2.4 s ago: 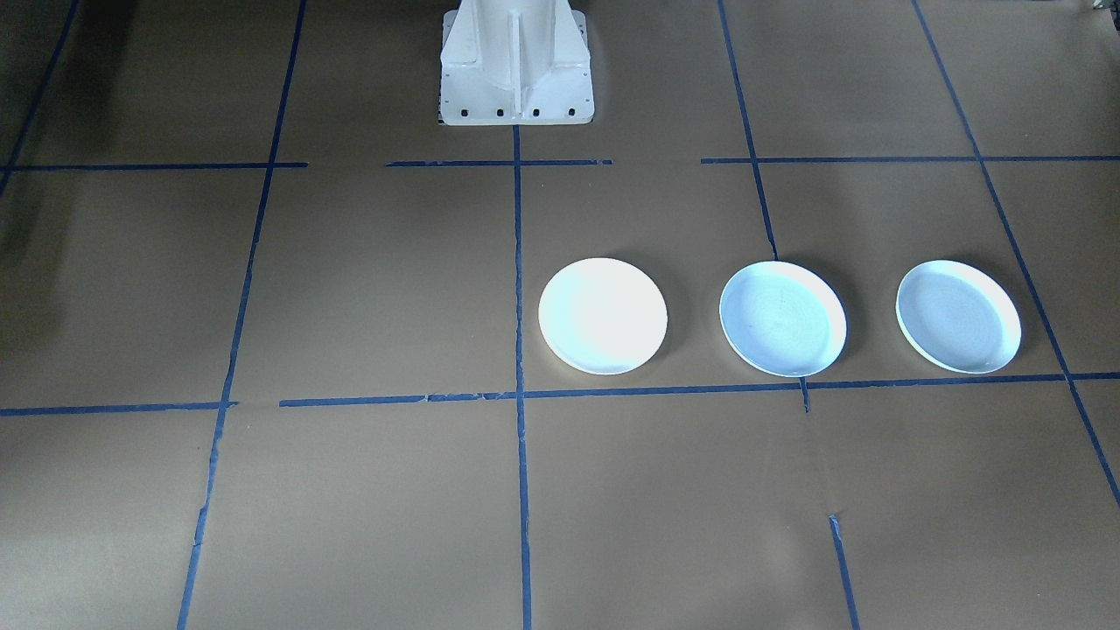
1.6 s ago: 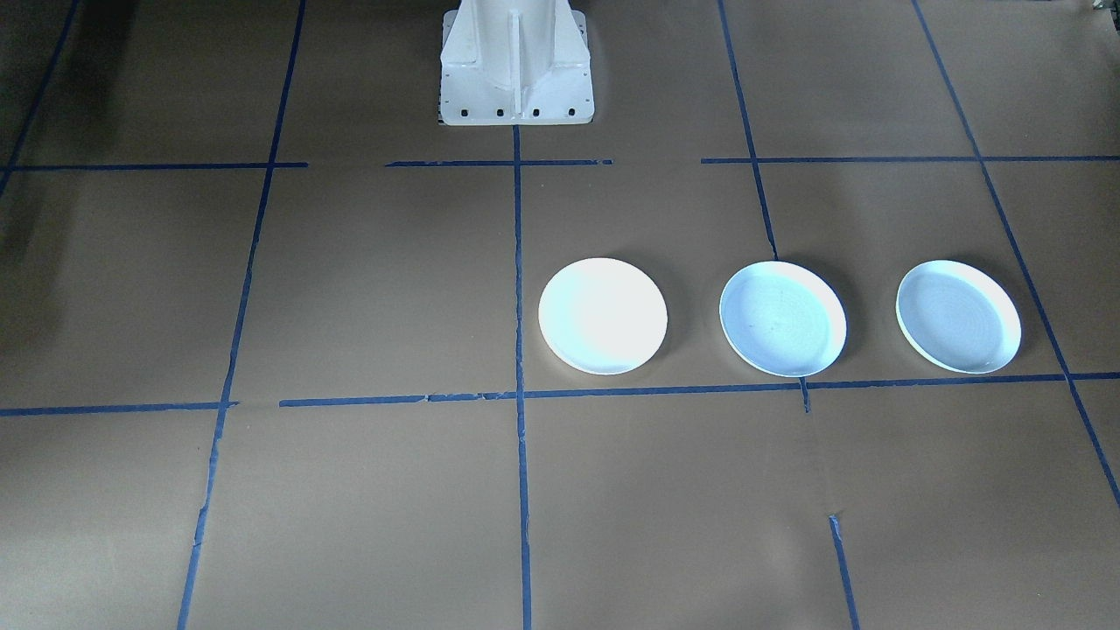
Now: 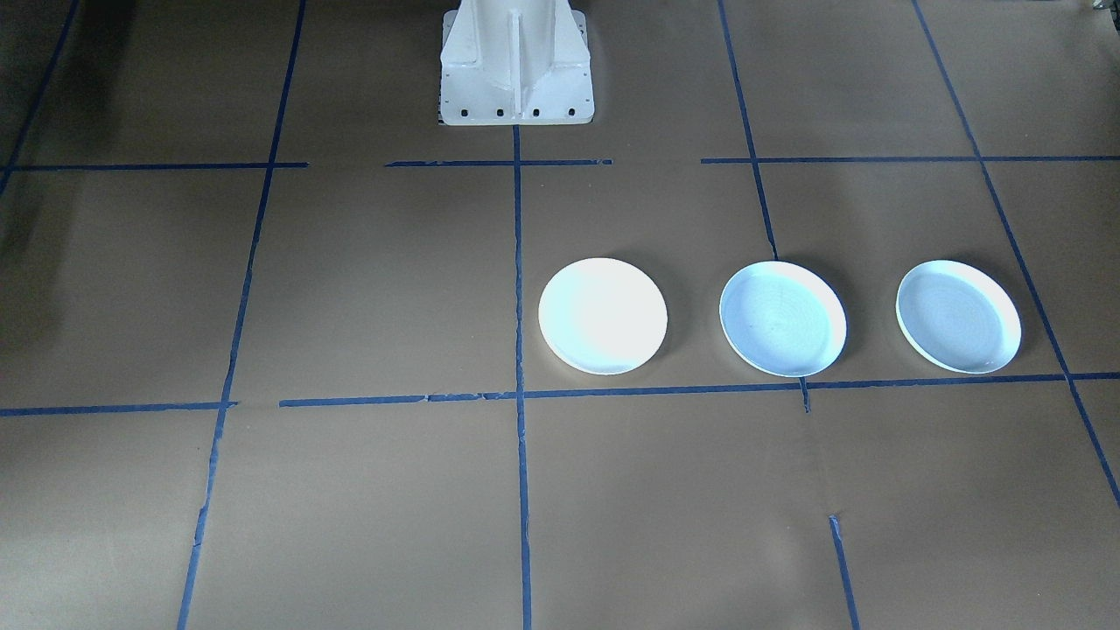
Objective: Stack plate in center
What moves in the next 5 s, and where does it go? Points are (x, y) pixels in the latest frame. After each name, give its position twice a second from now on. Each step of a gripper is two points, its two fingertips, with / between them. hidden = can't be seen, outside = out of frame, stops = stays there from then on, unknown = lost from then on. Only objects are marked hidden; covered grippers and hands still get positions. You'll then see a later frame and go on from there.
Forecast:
black gripper: outside outside (1103, 271)/(1109, 283) (1096, 278)/(1103, 291) (1085, 290)/(1092, 303) (1067, 307)/(1073, 319) (1045, 318)/(1050, 330) (1012, 316)/(1016, 327) (1003, 315)/(1007, 325) (1009, 315)/(1013, 324) (1015, 315)/(1019, 323)

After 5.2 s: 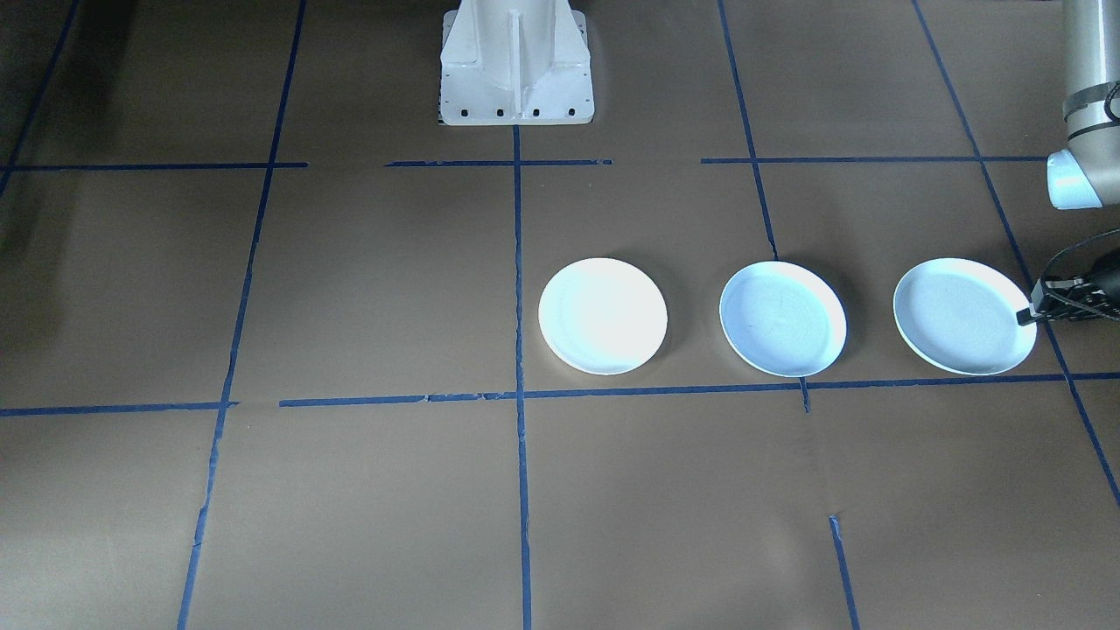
light blue plate: (964, 317) (923, 314) (881, 311) (846, 311) (812, 314) (792, 314) (787, 314) stops
black gripper: (1019, 315)/(1022, 322) (977, 315)/(980, 323) (935, 315)/(937, 324) (900, 314)/(902, 323) (868, 314)/(868, 322) (846, 313)/(847, 321) (836, 309)/(838, 317) (822, 303)/(824, 312) (805, 298)/(808, 308) (739, 301)/(741, 311) (672, 304)/(674, 314)

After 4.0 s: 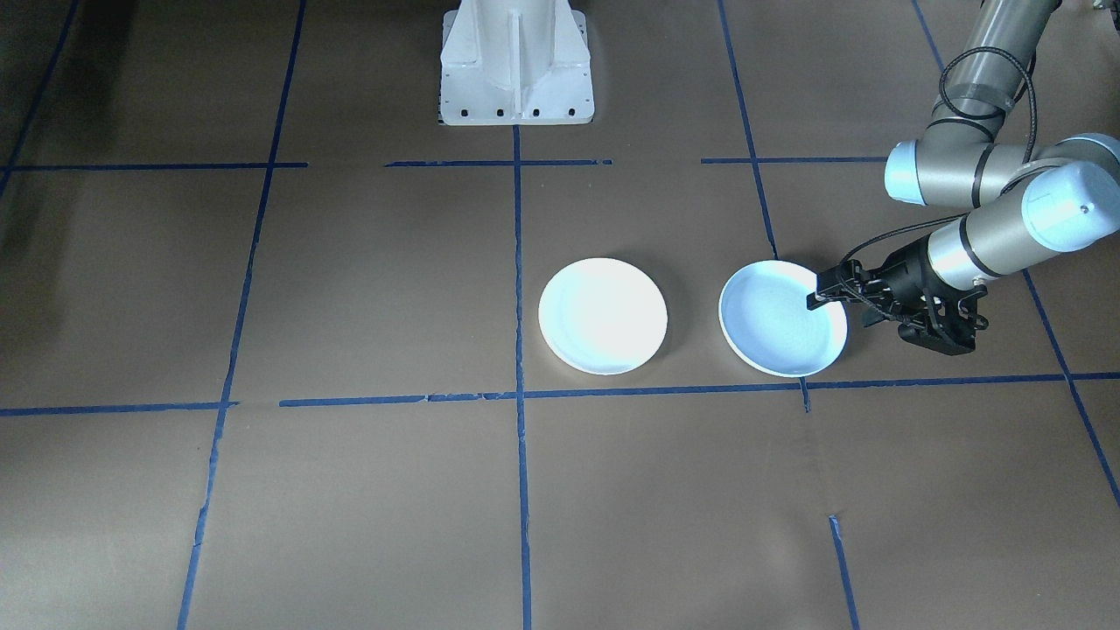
white plate: (602, 317) (602, 317) (602, 317) (602, 317) (600, 317) (605, 315) (662, 304) (718, 294) (767, 288) (795, 293) (798, 304)
black gripper: (809, 297)/(812, 308) (742, 301)/(745, 311) (676, 304)/(678, 314) (647, 310)/(650, 320) (639, 315)/(642, 324) (655, 314)/(656, 321) (715, 301)/(717, 309) (775, 287)/(777, 296) (827, 279)/(829, 288) (854, 284)/(856, 293) (857, 295)/(859, 303)

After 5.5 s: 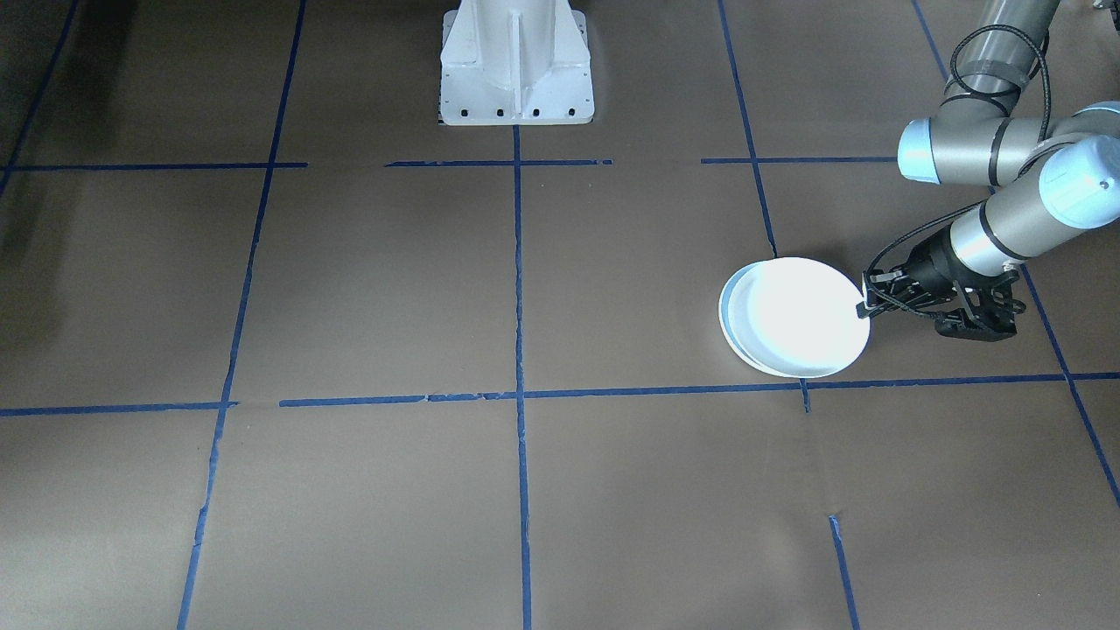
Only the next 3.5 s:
black gripper: (859, 306)/(861, 315) (882, 305)/(884, 314) (904, 304)/(908, 314) (917, 303)/(921, 313) outside outside outside outside

